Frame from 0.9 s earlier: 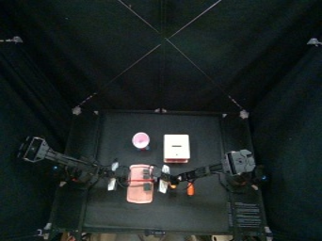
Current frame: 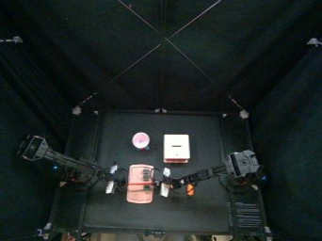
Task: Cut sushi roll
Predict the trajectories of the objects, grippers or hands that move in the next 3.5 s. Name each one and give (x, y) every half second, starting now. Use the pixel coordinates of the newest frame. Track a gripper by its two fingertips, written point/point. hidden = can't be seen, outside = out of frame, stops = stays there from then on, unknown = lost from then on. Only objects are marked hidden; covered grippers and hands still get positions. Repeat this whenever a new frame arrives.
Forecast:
robot's right gripper: (152, 182)/(152, 182) (155, 182)/(155, 182) (154, 183)/(154, 183) (154, 185)/(154, 184) (154, 185)/(154, 184) (154, 186)/(154, 186) (154, 188)/(154, 187) (154, 191)/(154, 190)

